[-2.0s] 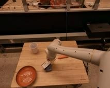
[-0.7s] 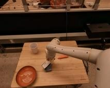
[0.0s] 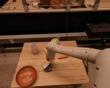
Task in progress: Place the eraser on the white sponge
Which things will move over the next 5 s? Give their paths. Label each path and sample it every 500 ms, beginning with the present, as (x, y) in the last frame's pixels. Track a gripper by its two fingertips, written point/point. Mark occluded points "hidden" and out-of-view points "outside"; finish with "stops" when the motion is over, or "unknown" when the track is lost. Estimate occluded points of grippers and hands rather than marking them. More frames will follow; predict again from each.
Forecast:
black eraser with white label: (46, 65) (46, 65) (46, 65) (47, 66) (47, 66) (48, 67) (48, 67) (49, 68) (48, 68) stops
robot's right gripper: (48, 60)/(47, 60) (47, 60)/(47, 60) (47, 60)/(47, 60) (48, 60)/(46, 60) (47, 61)/(47, 61) (47, 61)/(46, 61) (47, 62)/(46, 62) (47, 64)/(46, 64) (48, 64)/(43, 65) (52, 64)/(40, 64) (52, 63)/(40, 64)

